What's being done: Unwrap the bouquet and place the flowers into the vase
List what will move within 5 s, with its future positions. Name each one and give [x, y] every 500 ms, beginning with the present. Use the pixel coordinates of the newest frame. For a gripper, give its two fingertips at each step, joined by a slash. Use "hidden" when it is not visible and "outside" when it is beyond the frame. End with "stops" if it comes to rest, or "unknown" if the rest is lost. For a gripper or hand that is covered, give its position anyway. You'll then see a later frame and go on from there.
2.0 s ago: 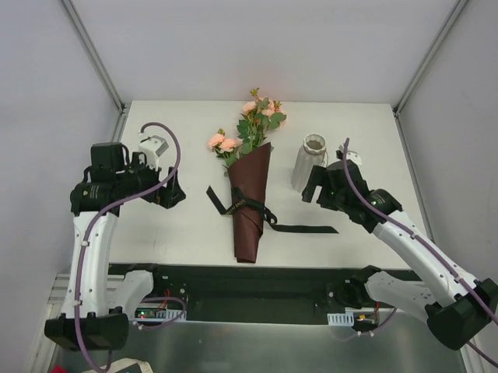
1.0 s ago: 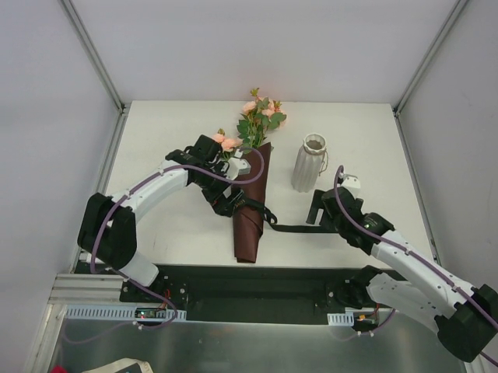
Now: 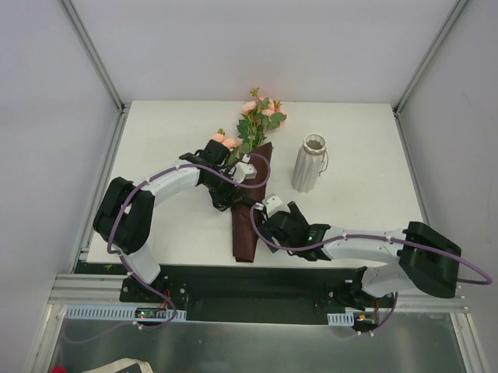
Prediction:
black ribbon: [258, 211] [251, 210] [249, 208] [247, 207] [244, 205] [247, 201] [245, 204] [241, 209] [244, 209] stops
robot's left gripper: [230, 204]/[231, 205] [228, 203]/[229, 204] [225, 200]/[225, 201] [217, 196]/[218, 197] [216, 196]/[216, 197] [214, 196]/[215, 197] [167, 179]/[169, 180] [119, 192]/[148, 197] [129, 191]/[156, 196] [131, 199]/[159, 203] [131, 200]/[158, 204]
robot's right gripper: [271, 237]/[291, 221] [261, 229]/[275, 218] [276, 225]/[277, 225] [268, 229]/[291, 215] [258, 224]/[275, 213] [274, 214]/[275, 214] [328, 191]/[329, 191] [335, 193]/[365, 199] [255, 237]/[273, 213] [237, 266]/[241, 237] [232, 259]/[235, 233]

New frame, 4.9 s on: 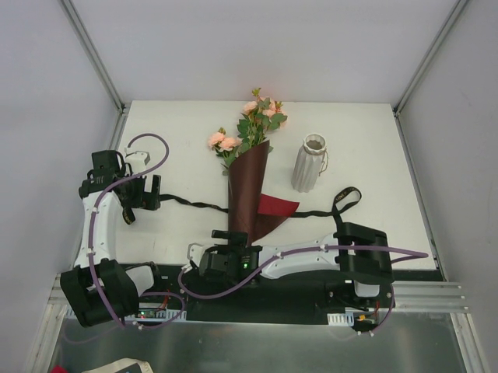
robot's right gripper: [231, 261]/[235, 234] [232, 256]/[236, 231] [228, 255]/[234, 228] [229, 254]/[235, 227] [227, 260]/[232, 233] [225, 254]/[231, 229] [229, 248]/[233, 226] [219, 225]/[234, 207] [224, 231]/[242, 208] [236, 258]/[241, 231] [232, 246]/[237, 221]

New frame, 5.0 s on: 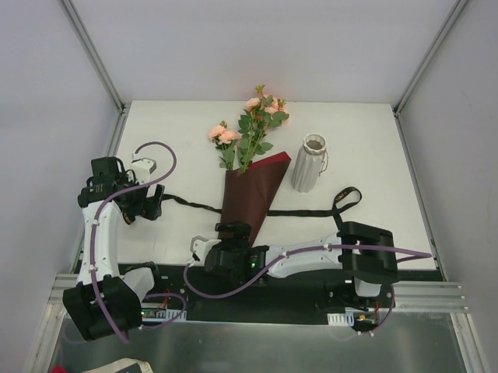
brown and red wrapping paper: [251, 197] [249, 197] [238, 193] [236, 197] [233, 224] [230, 225] [243, 234] [247, 239] [246, 241] stops
robot's left gripper: [133, 203]/[160, 212] [134, 204]/[160, 213] [132, 201]/[159, 211] [130, 194]/[158, 204] [142, 185]/[168, 199] [160, 182]/[183, 197] [178, 189]/[197, 207] [221, 184]/[235, 205] [229, 187]/[241, 208] [193, 221]/[205, 244] [202, 217]/[214, 242]
robot's right gripper: [232, 246]/[237, 221] [224, 224]/[234, 204] [226, 219]/[241, 204] [257, 197]/[286, 183] [239, 221]/[261, 206] [249, 200]/[280, 187] [251, 231]/[267, 217] [232, 211]/[260, 195] [259, 146]/[292, 139] [239, 154]/[267, 138] [242, 182]/[265, 169]

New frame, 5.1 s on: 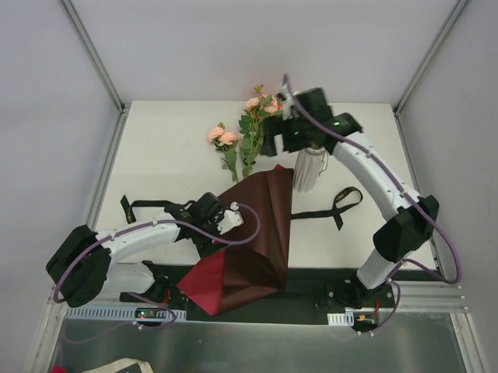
brown and red wrapping paper: [246, 243] [243, 235] [222, 224] [222, 225] [222, 225] [223, 225] [224, 226] [231, 227] [244, 229] [257, 232] [261, 235]
robot's left gripper: [199, 224]/[209, 250] [197, 210]/[209, 234] [165, 195]/[183, 217] [161, 189]/[184, 208] [189, 205]/[205, 228] [197, 186]/[216, 208] [214, 193]/[230, 217] [245, 212]/[254, 238] [268, 228]/[272, 255] [275, 230]/[273, 259] [173, 173]/[196, 193]
robot's right gripper: [261, 154]/[285, 147] [285, 158]/[310, 150] [254, 152]/[281, 138] [232, 162]/[255, 149] [279, 101]/[314, 91] [284, 117]/[318, 106] [297, 115]/[333, 104] [298, 120]/[334, 109] [303, 125]/[338, 114] [296, 123]/[331, 113] [260, 138]/[288, 130]

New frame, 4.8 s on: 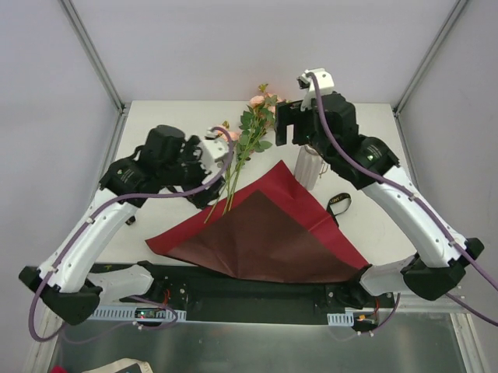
long peach rose stem with bud: [249, 138] [249, 138] [249, 138] [245, 132] [239, 124] [233, 97] [255, 60] [304, 36] [246, 97] [242, 167] [245, 189]
robot's left gripper: [203, 167]/[220, 195] [143, 180]/[170, 188] [146, 187]/[172, 196] [147, 188]/[172, 197] [145, 187]/[171, 197] [145, 187]/[170, 197] [143, 187]/[169, 197] [141, 185]/[167, 196] [146, 159]/[173, 169] [146, 174]/[173, 185] [143, 173]/[170, 185]
robot's right gripper: [275, 124]/[307, 117] [234, 161]/[253, 156] [237, 171]/[248, 170] [240, 174]/[243, 174] [241, 171]/[242, 171] [242, 149]/[243, 149] [266, 77]/[267, 77] [304, 63]/[305, 63] [262, 122]/[262, 122] [265, 196]/[266, 196] [246, 206]/[259, 197]

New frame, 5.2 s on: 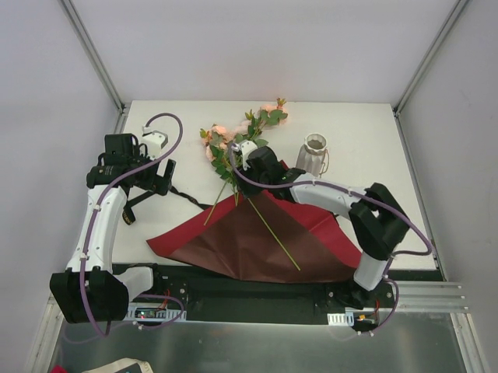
long peach rose stem with bud: [244, 192] [243, 192] [236, 174] [262, 94] [317, 40] [334, 50] [319, 77] [313, 88] [308, 88] [303, 87] [302, 86]
robot's left gripper: [143, 174]/[170, 185] [142, 176]/[169, 188] [142, 178]/[169, 189] [139, 176]/[166, 188] [138, 176]/[165, 188] [138, 176]/[165, 188] [137, 176]/[165, 188] [137, 176]/[165, 188] [136, 178]/[164, 189] [137, 179]/[164, 191] [138, 181]/[165, 194]
robot's right gripper: [238, 190]/[251, 181] [240, 198]/[246, 193] [241, 193]/[242, 193] [244, 97]/[245, 97] [322, 35]/[322, 35] [332, 61]/[333, 60] [323, 90]/[342, 90] [260, 119]/[281, 115] [217, 163]/[235, 160] [227, 166]/[242, 168] [229, 170]/[241, 172]

